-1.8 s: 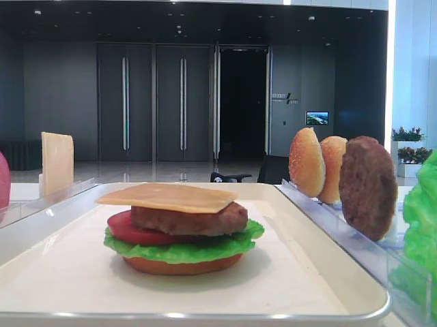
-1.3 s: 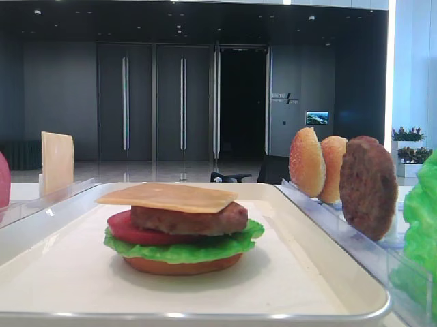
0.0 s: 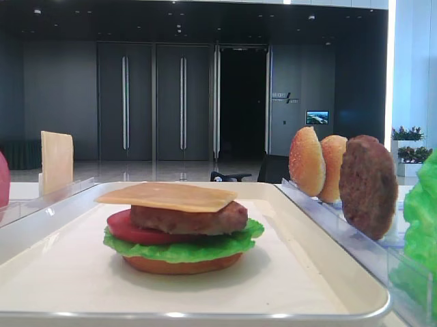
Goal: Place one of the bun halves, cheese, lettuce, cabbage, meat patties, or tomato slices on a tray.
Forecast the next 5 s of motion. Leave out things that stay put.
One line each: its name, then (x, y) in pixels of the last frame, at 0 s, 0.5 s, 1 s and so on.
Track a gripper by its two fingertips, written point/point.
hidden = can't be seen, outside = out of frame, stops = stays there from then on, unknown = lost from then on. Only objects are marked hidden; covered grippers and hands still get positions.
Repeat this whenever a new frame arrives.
sesame top bun: (307, 162) (307, 162) (307, 162) (307, 162) (307, 162) (307, 162) (307, 162) (307, 162) (304, 157) (291, 136) (278, 115)
robot's right gripper: outside (428, 75)/outside (358, 73)/(403, 79) (288, 56)/(331, 66) (278, 58)/(318, 68) (276, 97)/(315, 105) (275, 123)/(314, 130) (281, 128)/(316, 134) (281, 144)/(310, 149) (292, 146)/(307, 148) (276, 115)/(291, 120)

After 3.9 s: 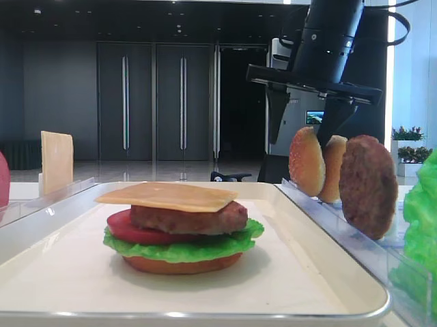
sesame top bun: (307, 162) (294, 141) (281, 120) (258, 96) (190, 57) (125, 61) (123, 128) (141, 138) (153, 134) (152, 134) (165, 141)
robot's right gripper: (277, 142)/(310, 148) (292, 146)/(307, 148) (282, 124)/(296, 128) (247, 47)/(261, 58) outside/(210, 3) (143, 12)/(157, 41) (140, 83)/(154, 109) (161, 88)/(174, 113) (172, 87)/(184, 111) (173, 85)/(185, 110) (183, 94)/(194, 118)

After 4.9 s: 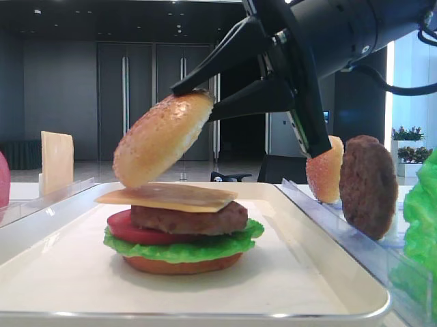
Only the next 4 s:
sesame top bun: (163, 138) (173, 152) (182, 166) (192, 180) stops
robot's right gripper: (183, 91)/(194, 116) (183, 105)/(195, 129) (187, 104)/(208, 141) (223, 79)/(254, 119) (301, 42)/(333, 73) outside outside stops

